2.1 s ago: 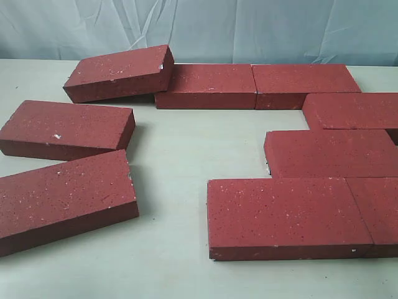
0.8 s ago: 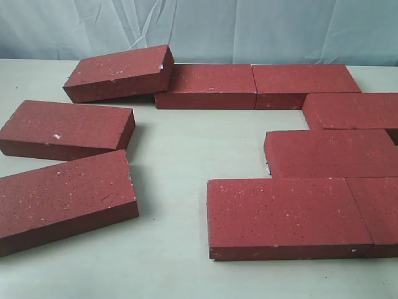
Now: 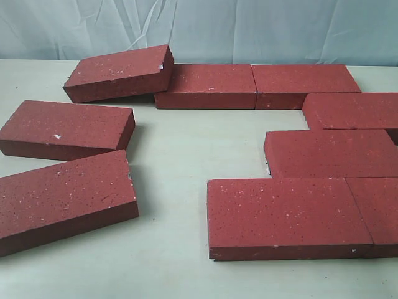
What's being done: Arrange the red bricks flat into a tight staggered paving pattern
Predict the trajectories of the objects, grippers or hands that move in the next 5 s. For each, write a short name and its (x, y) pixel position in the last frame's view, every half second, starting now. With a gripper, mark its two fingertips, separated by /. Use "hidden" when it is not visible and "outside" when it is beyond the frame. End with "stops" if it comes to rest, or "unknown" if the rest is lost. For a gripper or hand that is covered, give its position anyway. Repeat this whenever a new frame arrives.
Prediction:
speckled red brick: (58, 202) (58, 202) (58, 202) (58, 202) (58, 202) (58, 202) (58, 202) (58, 202) (68, 200) (83, 196) (98, 192)
robot's left gripper: outside outside outside outside outside outside outside outside outside (13, 234)/(13, 234) (20, 229)/(20, 229)

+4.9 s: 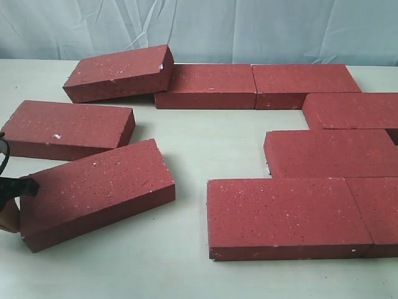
speckled red brick: (97, 192) (100, 191) (111, 188) (134, 179) (149, 174) (153, 173) (154, 172) (154, 172) (159, 149) (159, 145) (159, 145)
red brick with white mark: (68, 130) (68, 130) (68, 130) (68, 130) (68, 129) (68, 129) (68, 129) (68, 129) (64, 123) stops
robot's left gripper: (20, 229)/(20, 229) (22, 226)/(23, 226) (38, 227)/(38, 227) (69, 214)/(69, 214) (79, 209)/(79, 209) (80, 195)/(80, 195) (79, 171)/(79, 171) (146, 200)/(146, 200) (161, 168)/(161, 168) (168, 148)/(169, 148) (95, 128)/(95, 128)

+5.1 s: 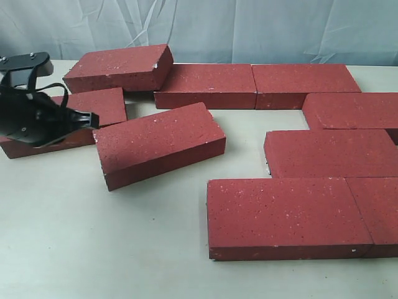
speckled red brick: (159, 145) (159, 145) (169, 141) (186, 135) (188, 135) (188, 131) (187, 126) (187, 126) (187, 126) (192, 126) (205, 123)
red brick with white mark: (63, 121) (63, 121) (65, 121) (67, 120) (67, 120) (68, 119) stops
red brick with chipped corner: (119, 70) (119, 70) (119, 68) (119, 66) (119, 66) (121, 64) (123, 62) stops
robot's left gripper: (83, 135)/(84, 135) (83, 180)/(83, 180) (104, 164)/(104, 164) (128, 146)/(128, 146) (125, 138)/(125, 138) (173, 167)/(174, 167) (171, 152)/(172, 152) (152, 117)/(152, 117) (117, 138)/(117, 138) (123, 144)/(123, 144) (145, 129)/(146, 129)

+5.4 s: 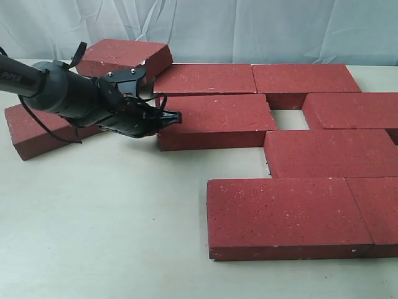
speckled red brick: (215, 121) (231, 120) (246, 120) (246, 120) (248, 120) (254, 120) (259, 120) stops
robot's left gripper: (159, 129)/(160, 129) (174, 117)/(174, 117) (189, 117)/(189, 117) (176, 115)/(176, 115) (186, 124)/(186, 124) (203, 124)/(203, 124) (195, 132)/(195, 132) (151, 116)/(151, 116) (76, 83)/(76, 83) (52, 74)/(52, 74) (52, 76)/(53, 76)

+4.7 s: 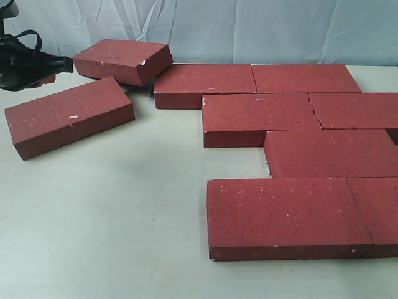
red brick with white mark: (70, 116) (70, 116) (70, 116) (70, 116) (72, 123) (89, 149) (121, 158) (123, 159) stops
robot's left gripper: (52, 76)/(53, 76) (52, 75)/(53, 75) (60, 93)/(61, 93) (71, 91)/(71, 91) (77, 110)/(77, 111) (100, 141)/(101, 141) (131, 148)/(131, 148) (139, 146)/(139, 146) (137, 114)/(137, 114) (154, 127)/(154, 127) (158, 136)/(158, 136)

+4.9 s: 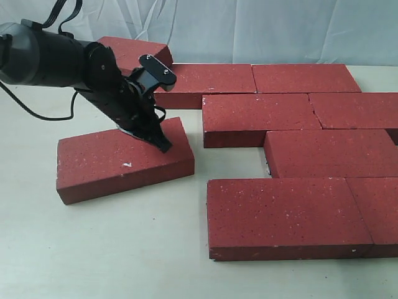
red brick with white mark: (124, 159) (124, 159) (125, 162) (127, 170) (135, 173) (137, 170) (139, 167) (140, 164) stops
robot's left gripper: (158, 135)/(158, 135) (156, 140)/(157, 140) (154, 144)/(154, 145) (160, 159)/(160, 159) (170, 161)/(170, 161) (178, 154)/(179, 154) (181, 143)/(181, 143) (173, 181)/(173, 181) (183, 199)/(183, 199) (185, 192)/(185, 192) (148, 140)/(149, 140)

